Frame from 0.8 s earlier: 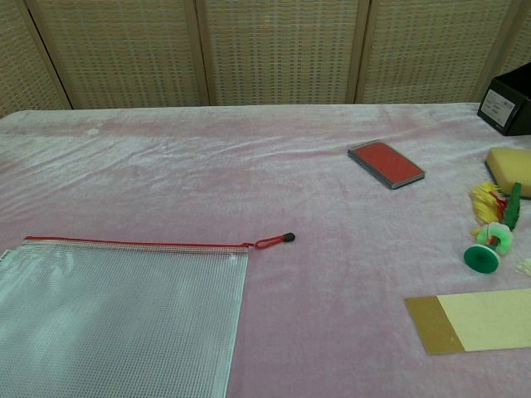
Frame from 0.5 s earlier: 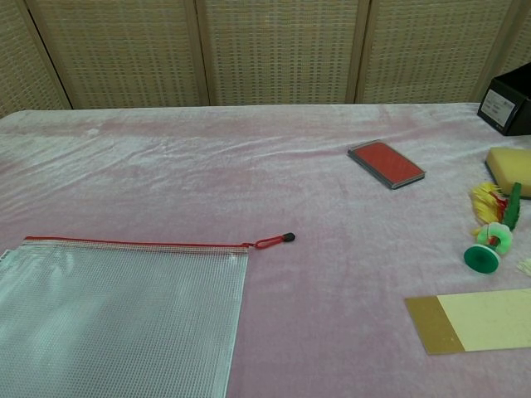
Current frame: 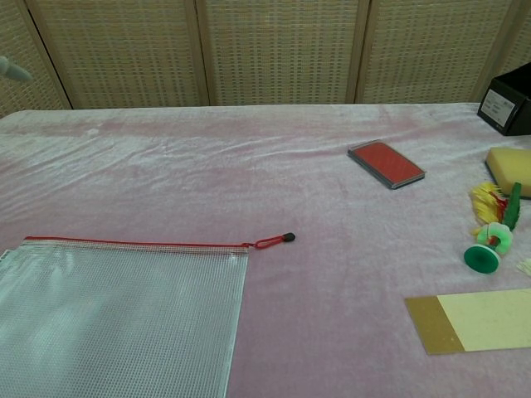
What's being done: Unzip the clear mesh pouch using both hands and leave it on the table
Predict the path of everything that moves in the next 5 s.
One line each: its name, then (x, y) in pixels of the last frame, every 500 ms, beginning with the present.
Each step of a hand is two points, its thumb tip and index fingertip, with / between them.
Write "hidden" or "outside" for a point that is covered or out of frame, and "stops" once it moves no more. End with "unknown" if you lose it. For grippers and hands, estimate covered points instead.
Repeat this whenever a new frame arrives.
clear mesh pouch with red zipper: (104, 330) (104, 330) (104, 330) (104, 330) (104, 330) (104, 330) (104, 330) (105, 329) (117, 318) (152, 285) (180, 262)
left robot hand: (0, 129)/(32, 80) (149, 192)/(182, 148) (222, 211)/(234, 194) (247, 231)/(256, 217) (262, 242)/(269, 230) (274, 250)/(279, 241) (275, 248)/(278, 242) (272, 233)/(274, 227) (251, 178)/(251, 173) (257, 120)/(257, 114) (266, 81)/(267, 75)

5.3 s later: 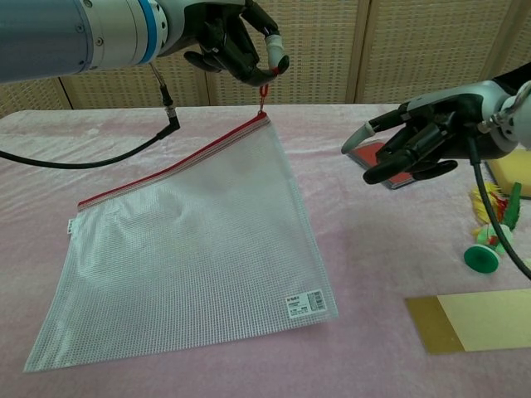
clear mesh pouch with red zipper: (190, 256) (200, 253) (207, 250) (216, 242) (226, 231) (254, 208) (284, 176) (298, 139) (297, 146) (270, 204) (258, 213)
left robot hand: (275, 76)/(275, 70) (287, 75)/(287, 68) (296, 73)/(295, 67) (290, 74)/(289, 67) (274, 79)/(273, 72) (241, 85)/(242, 79) (206, 101)/(206, 94) (128, 113)/(129, 105) (109, 116)/(112, 101) (87, 117)/(98, 71) (9, 84)/(0, 41)
right robot hand: (363, 178)/(342, 152) (296, 164)/(295, 149) (283, 144)/(284, 136) (285, 128)/(287, 122) (292, 113)/(294, 106) (303, 77)/(305, 71) (322, 36)/(324, 30) (375, 12)/(378, 6) (393, 18)/(399, 5) (427, 39)/(445, 3) (518, 24)/(529, 0)

